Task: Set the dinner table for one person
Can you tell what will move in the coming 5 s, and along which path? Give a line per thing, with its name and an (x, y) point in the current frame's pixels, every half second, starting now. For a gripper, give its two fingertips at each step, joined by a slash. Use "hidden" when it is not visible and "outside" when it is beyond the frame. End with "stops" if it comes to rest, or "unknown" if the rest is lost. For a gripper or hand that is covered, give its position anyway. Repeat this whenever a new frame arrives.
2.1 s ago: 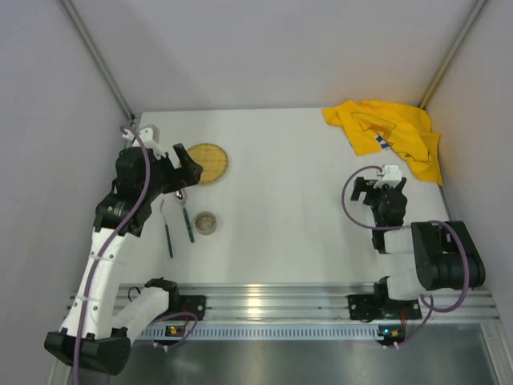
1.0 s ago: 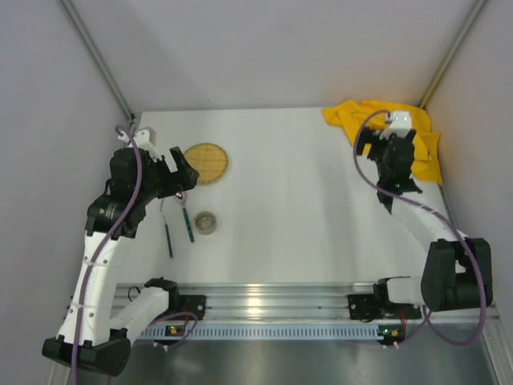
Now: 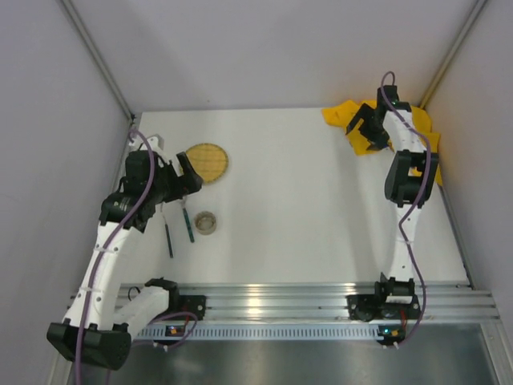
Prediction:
yellow cloth placemat: (391, 133) (389, 135) (386, 137) (365, 153) (342, 171) (338, 174) (336, 176) (323, 187) (298, 205) stops
robot's left gripper: (174, 189)/(201, 180) (182, 185)/(207, 176) (180, 183)/(206, 174) (171, 192)/(198, 185) (170, 205)/(197, 198) (172, 208)/(198, 202) (171, 211)/(197, 205) (168, 214)/(195, 207) stops
robot's right gripper: (346, 135)/(366, 149) (341, 143)/(347, 146) (335, 148)/(336, 148) (290, 195)/(290, 195) (238, 235)/(238, 235) (248, 200)/(271, 203) (273, 199)/(294, 200) (253, 218)/(273, 217) (229, 238)/(249, 235) (218, 225)/(237, 223) (212, 224)/(228, 222)

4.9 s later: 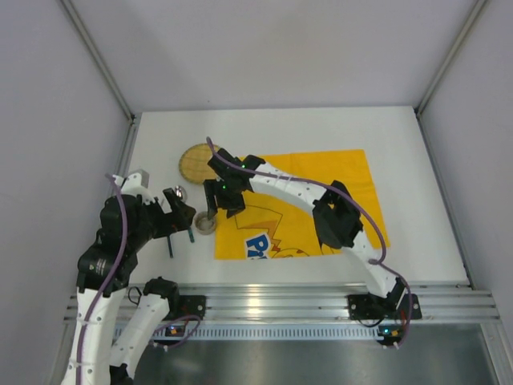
small grey cup: (205, 223) (208, 225) (216, 212) (314, 158) (343, 162) stops
round woven plate: (204, 164) (204, 164) (204, 164) (204, 164) (204, 164) (204, 164) (205, 163) (222, 153) (246, 138) (278, 166) (275, 184)
robot's left gripper: (166, 216)/(194, 209) (166, 221)/(193, 214) (166, 222)/(193, 215) (174, 214)/(200, 204) (179, 179)/(204, 167) (171, 167)/(192, 154) (183, 169)/(193, 161) (199, 156)/(199, 156) (210, 132)/(210, 132) (264, 165)/(264, 164) (256, 179)/(256, 179)
robot's right gripper: (209, 219)/(226, 217) (215, 223)/(220, 222) (219, 219)/(220, 219) (326, 151)/(326, 151) (353, 168)/(354, 168) (352, 166)/(374, 175) (361, 151)/(385, 163) (361, 153)/(386, 165) (355, 147)/(379, 160) (354, 154)/(377, 167) (355, 157)/(379, 170)

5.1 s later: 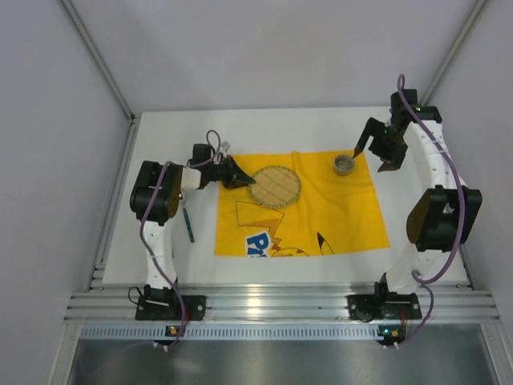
round woven plate: (274, 186) (252, 186) (270, 178) (292, 197) (294, 206) stops
green-handled spoon: (185, 213) (185, 213) (185, 213) (185, 213) (185, 213) (185, 213) (185, 213) (185, 210) (186, 190) (249, 171) (317, 174)
robot's left gripper: (254, 181)/(254, 181) (232, 183)/(232, 183) (245, 162)/(245, 162) (280, 183)/(280, 183) (272, 196)/(276, 193) (212, 174)/(231, 164) (167, 210)/(192, 201) (176, 215)/(188, 211) (185, 192)/(186, 192) (234, 160)/(234, 160) (318, 169)/(318, 169)
robot's right gripper: (355, 157)/(379, 170) (356, 159)/(380, 171) (357, 162)/(380, 174) (355, 168)/(379, 180) (355, 171)/(378, 183) (354, 170)/(376, 182) (348, 171)/(371, 183) (348, 171)/(371, 183) (348, 171)/(371, 183) (357, 172)/(384, 186) (356, 188)/(383, 203)

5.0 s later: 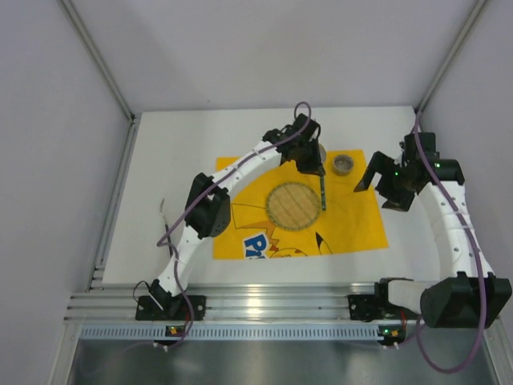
green-handled spoon: (321, 176) (333, 192) (336, 204) stops
green-handled fork: (167, 228) (167, 228) (167, 228) hidden hidden (167, 228) (167, 228) (174, 217) (199, 181) (234, 189) (241, 202)
robot's left gripper: (321, 172)/(322, 172) (334, 189)/(335, 188) (336, 201)/(337, 200) (322, 193)/(346, 187) (196, 186)/(219, 173) (152, 226)/(172, 217) (157, 232)/(169, 228) (163, 233)/(163, 233) (200, 185)/(200, 185) (245, 193)/(245, 193) (244, 206)/(244, 206)
robot's right gripper: (356, 190)/(383, 205) (351, 207)/(378, 220) (347, 213)/(376, 224) (348, 215)/(377, 225) (345, 219)/(374, 230) (342, 218)/(370, 228) (342, 224)/(370, 233) (343, 225)/(370, 235) stops

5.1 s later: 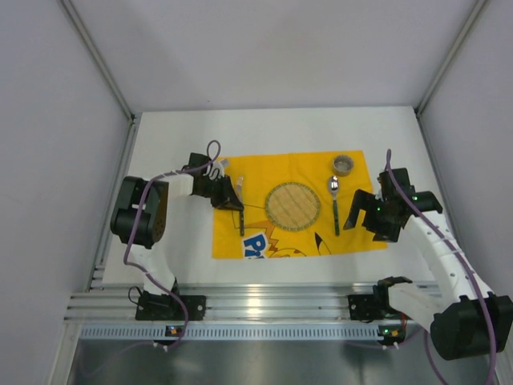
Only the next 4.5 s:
robot's left gripper: (242, 208)/(243, 207) (227, 204)/(235, 202) (187, 173)/(200, 173) (172, 196)/(192, 196) (175, 194)/(193, 193) (173, 189)/(198, 189) stops
robot's right gripper: (345, 227)/(373, 238) (345, 228)/(373, 239) (341, 196)/(369, 204) (373, 172)/(404, 177) (361, 168)/(391, 175) (340, 190)/(368, 191) (346, 191)/(373, 187) (356, 184)/(384, 183) (355, 179)/(383, 177) (355, 179)/(383, 177)

